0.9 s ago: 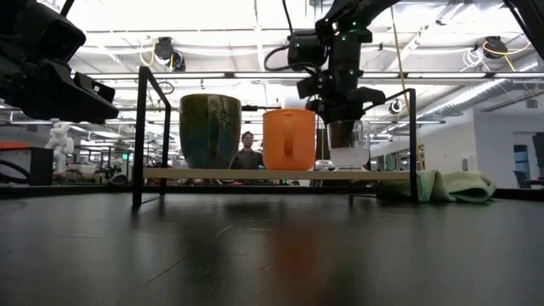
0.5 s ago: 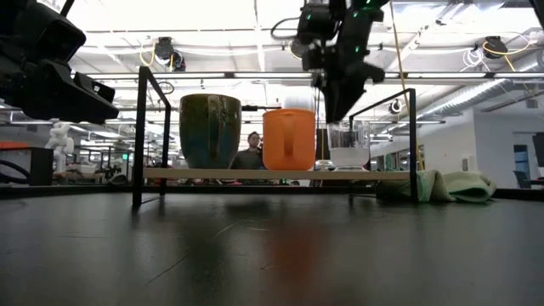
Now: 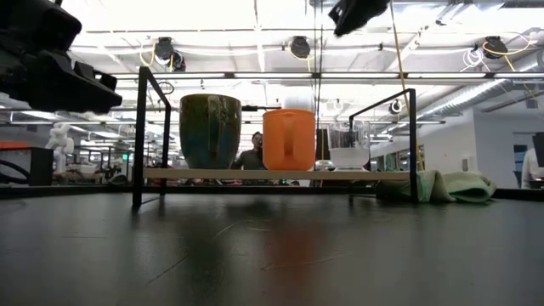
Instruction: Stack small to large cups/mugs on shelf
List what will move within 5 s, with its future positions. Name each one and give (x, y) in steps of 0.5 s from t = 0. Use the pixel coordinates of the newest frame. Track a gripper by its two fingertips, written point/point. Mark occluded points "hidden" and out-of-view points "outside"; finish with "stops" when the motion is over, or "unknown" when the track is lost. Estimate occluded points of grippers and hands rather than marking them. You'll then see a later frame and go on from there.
left gripper: (122, 100)/(116, 79) (122, 57)/(103, 38) (110, 55)/(88, 38) (103, 52)/(79, 38) (118, 51)/(92, 45) (126, 66)/(102, 60) (122, 74)/(103, 64) (115, 73)/(102, 62) (115, 73)/(101, 67) stops
right gripper: (336, 35)/(330, 17) (401, 31)/(389, 18) (415, 37)/(420, 48) (424, 46)/(442, 75) (407, 66)/(432, 93) (403, 64)/(427, 94) (420, 59)/(429, 97) (430, 65)/(432, 104) stops

